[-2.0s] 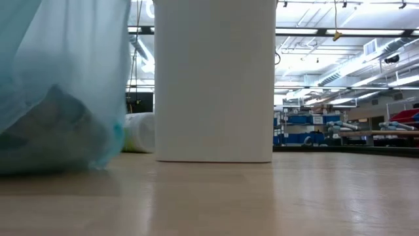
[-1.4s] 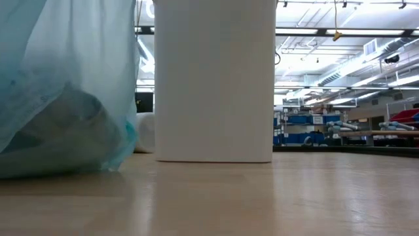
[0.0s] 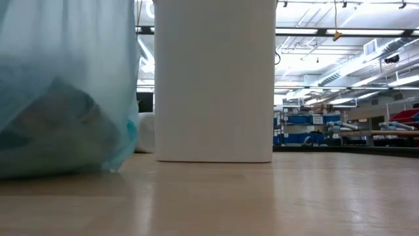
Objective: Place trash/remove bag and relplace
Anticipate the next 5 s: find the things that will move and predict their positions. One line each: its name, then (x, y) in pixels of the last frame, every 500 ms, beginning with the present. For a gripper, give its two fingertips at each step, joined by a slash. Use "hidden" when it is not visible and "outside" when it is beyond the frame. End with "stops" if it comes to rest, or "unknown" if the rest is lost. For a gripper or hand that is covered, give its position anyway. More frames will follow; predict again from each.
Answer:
translucent blue trash bag: (59, 79) (58, 80) (54, 83) (55, 81) (60, 70) (56, 68) (49, 72) (46, 73) (47, 74) (62, 73) (87, 69)

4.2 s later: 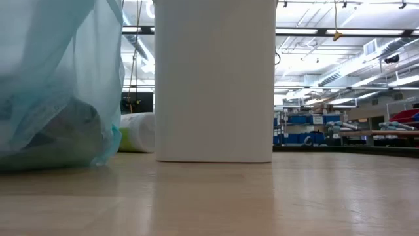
translucent blue trash bag: (47, 75) (72, 71) (95, 69) (108, 70) (108, 69) (108, 67) (117, 54) (123, 38) (124, 23) (114, 22) (103, 20)

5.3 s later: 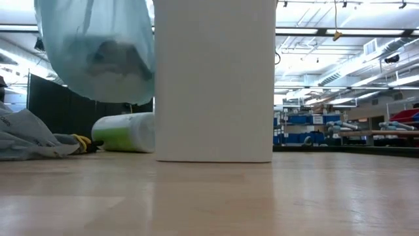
translucent blue trash bag: (97, 20) (79, 16) (70, 16) (100, 28) (122, 41) (139, 56) (157, 71) (191, 74) (227, 76) (251, 78) (267, 80)

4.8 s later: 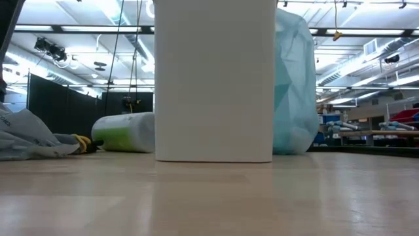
translucent blue trash bag: (265, 80) (270, 80) (271, 83) (272, 87) (274, 91) (275, 96) (278, 107) (277, 115) stops
white trash bin: (215, 77) (215, 77) (215, 77) (215, 77) (215, 77) (215, 77) (237, 68) (236, 73) (239, 75) (237, 71) (241, 75)
robot's left gripper: outside outside outside outside outside outside outside (203, 1)/outside (217, 2)/outside outside outside
robot's right gripper: outside outside outside outside outside (244, 38)/(248, 41) (274, 64)/(274, 64) (278, 34)/(278, 34) (253, 38)/(253, 38) (240, 43)/(240, 43) outside

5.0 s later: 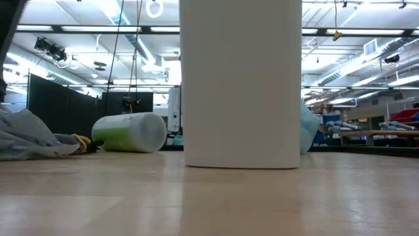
robot's left gripper: outside outside outside outside outside outside outside outside outside (34, 68)/(33, 68) (50, 18)/(45, 15)

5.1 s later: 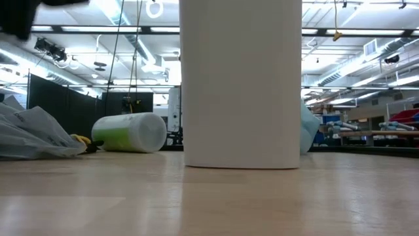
white trash bin: (241, 75) (241, 75) (242, 74) (249, 73) (261, 76) stops
gray plastic shopping bag: (27, 132) (27, 132) (28, 132) (29, 132) (29, 132) (29, 132) (29, 132) (32, 120) (62, 64) (136, 30) (134, 3)
robot's left gripper: (25, 42)/(14, 38) outside outside (124, 75)/(124, 75) (11, 79)/outside outside outside outside outside outside outside

